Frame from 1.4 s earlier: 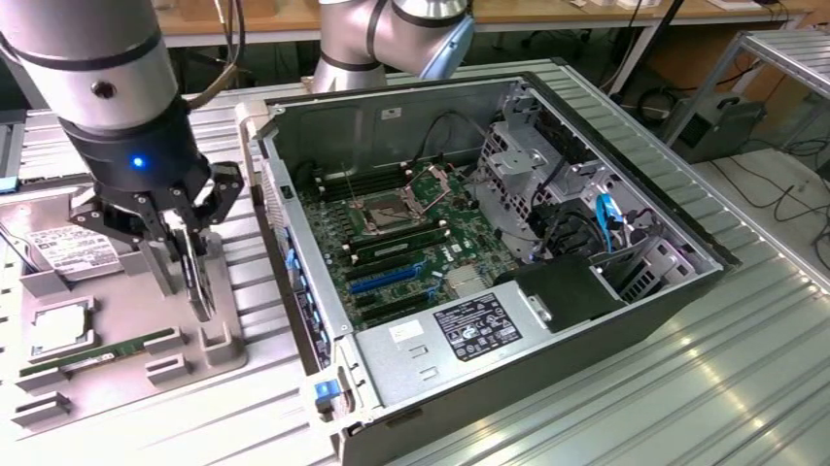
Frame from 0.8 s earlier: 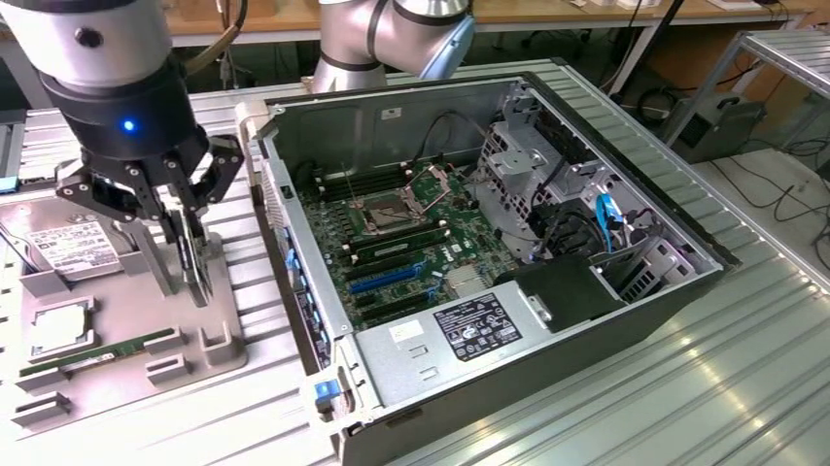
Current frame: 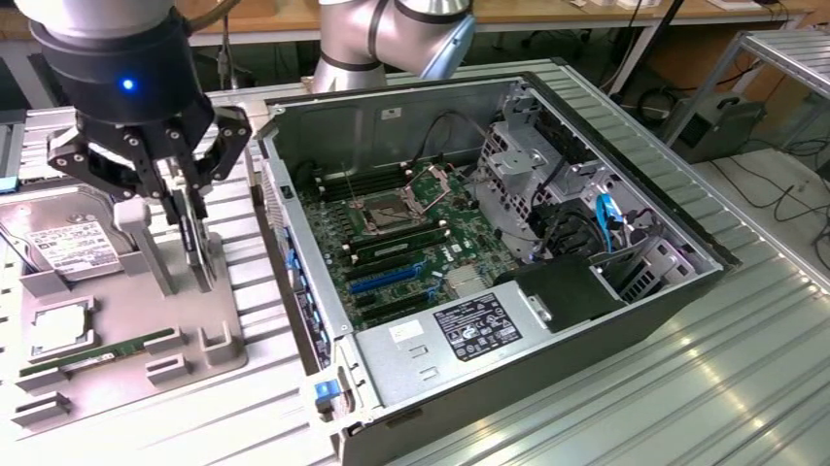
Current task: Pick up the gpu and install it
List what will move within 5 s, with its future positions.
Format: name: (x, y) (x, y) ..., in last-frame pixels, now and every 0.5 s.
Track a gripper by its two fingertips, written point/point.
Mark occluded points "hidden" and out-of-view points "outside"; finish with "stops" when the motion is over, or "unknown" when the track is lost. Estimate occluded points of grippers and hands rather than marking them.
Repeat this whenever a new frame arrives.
graphics card: (191, 229) (210, 211) (229, 193) (250, 177) (282, 170) (313, 162) (342, 158) (367, 160) (388, 161) (405, 162) (423, 162)
gripper: (200, 213)/(180, 217) (215, 197)/(194, 202) (235, 180)/(213, 185) (256, 160)/(233, 164) (288, 147)/(266, 150) (317, 142)/(296, 146) (346, 141)/(326, 144) (375, 146)/(357, 149) (398, 150)/(381, 153) (419, 152)/(403, 155) (445, 152)/(430, 155)

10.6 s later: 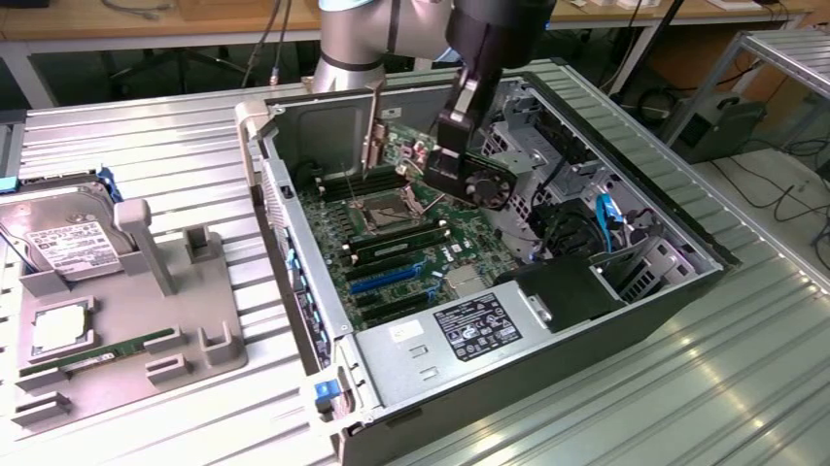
graphics card: (438, 164) (438, 167) (436, 170) (435, 175) (433, 179) (431, 182) (428, 185) (425, 187) (423, 190) (417, 197) (410, 207)
gripper: (454, 160)/(449, 169) (452, 161)/(449, 171) (451, 164)/(449, 174) (449, 167)/(450, 178) (448, 170)/(450, 181) (446, 173)/(450, 184) (445, 176)/(451, 186) (444, 179)/(451, 189) (439, 176)/(446, 186) (427, 183)/(434, 194) (416, 192)/(423, 204)

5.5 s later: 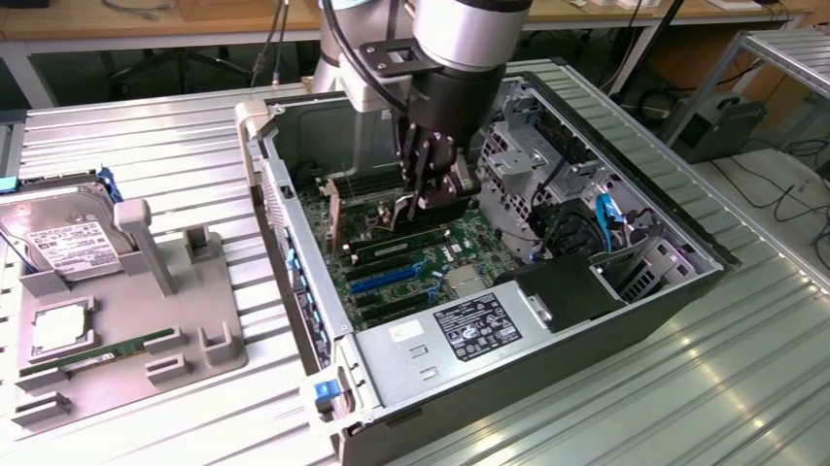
graphics card: (403, 216) (399, 226) (395, 236) (391, 246) (387, 258) (385, 263) stops
gripper: (411, 203)/(417, 215) (409, 213)/(415, 225) (406, 219)/(413, 231) (401, 231)/(407, 243) (394, 249)/(399, 260) (389, 258)/(395, 270) (388, 255)/(396, 271) (390, 242)/(398, 259) (392, 247)/(394, 252) stops

